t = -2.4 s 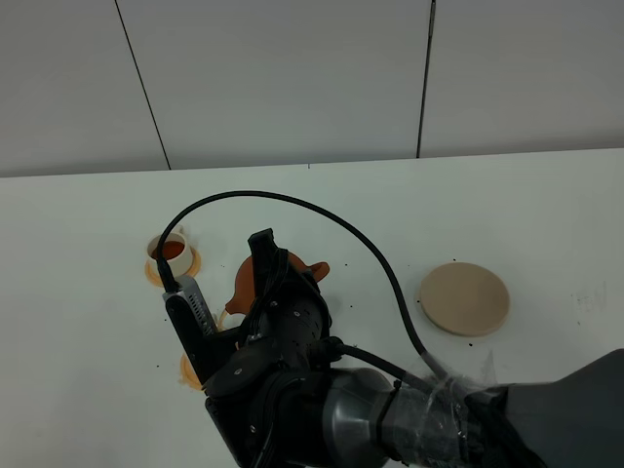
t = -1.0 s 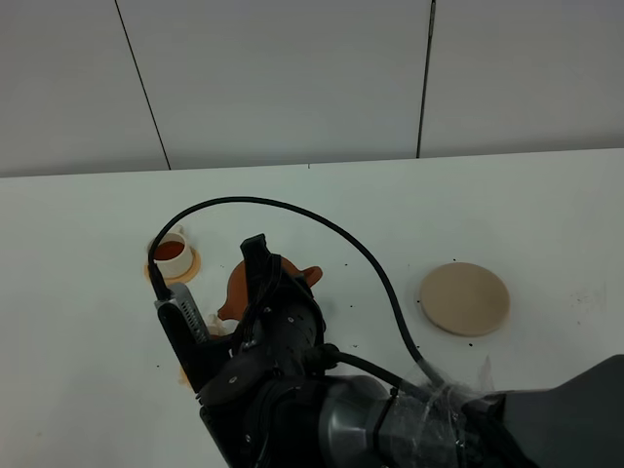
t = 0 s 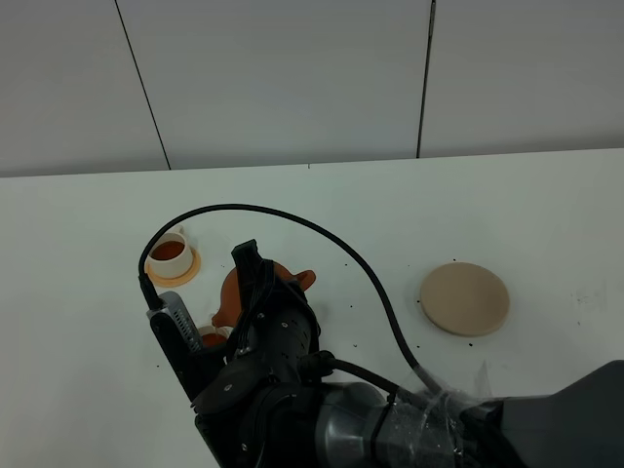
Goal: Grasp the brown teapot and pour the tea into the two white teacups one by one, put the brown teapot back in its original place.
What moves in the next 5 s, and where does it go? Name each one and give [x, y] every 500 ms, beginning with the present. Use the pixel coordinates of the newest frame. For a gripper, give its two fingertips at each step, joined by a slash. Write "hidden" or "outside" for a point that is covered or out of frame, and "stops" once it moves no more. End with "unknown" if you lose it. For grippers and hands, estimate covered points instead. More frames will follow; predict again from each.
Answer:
brown teapot: [258, 295] [256, 297] [251, 301] [251, 303] [261, 300] [273, 295] [284, 302] [292, 309] [303, 298] [381, 246] [447, 214]
black robot gripper: [291, 290]/[288, 280] [289, 290]/[286, 281] [283, 294]/[280, 284] [284, 298]/[282, 288] [298, 304]/[298, 293] [315, 311]/[316, 299] [327, 320]/[331, 308] [336, 326]/[342, 315] [346, 315]/[352, 304] [421, 265]/[427, 255] [483, 236]/[490, 228]

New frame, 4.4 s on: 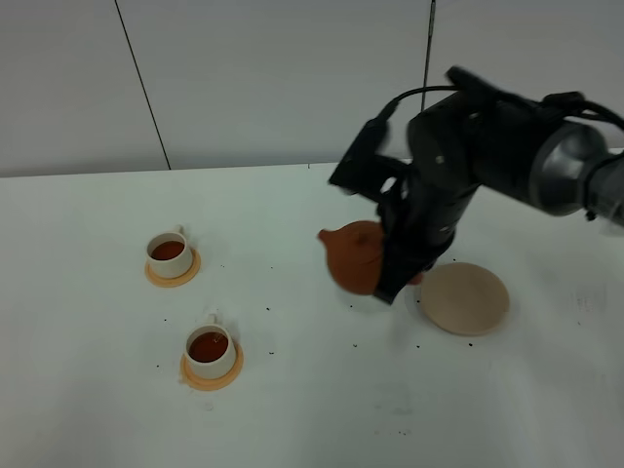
brown teapot: [365, 257] [443, 206] [462, 244] [468, 264] [466, 272] [466, 280] [465, 286] stops
black robot gripper: [406, 275]/[411, 265] [480, 228]/[487, 219] [495, 269]/[503, 261] [497, 292]/[505, 284] [494, 301]/[503, 293] [493, 309]/[502, 301] [492, 315]/[500, 307] [489, 315]/[497, 307] stops

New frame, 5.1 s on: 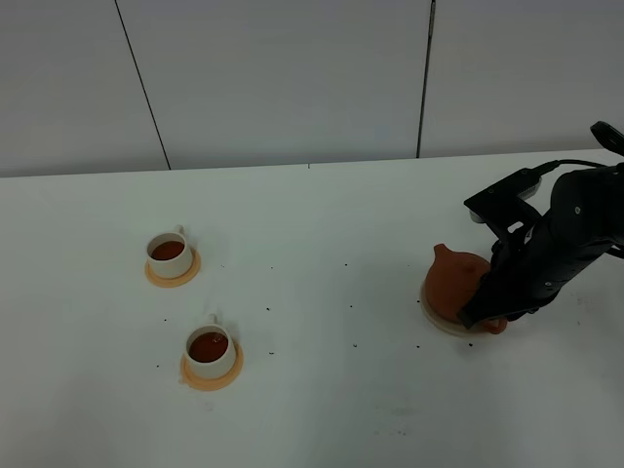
black robot gripper: [486, 319]/[495, 311] [483, 320]/[499, 310] [480, 321]/[504, 309] [490, 299]/[519, 287] [515, 252]/[544, 242] outside outside outside outside outside outside

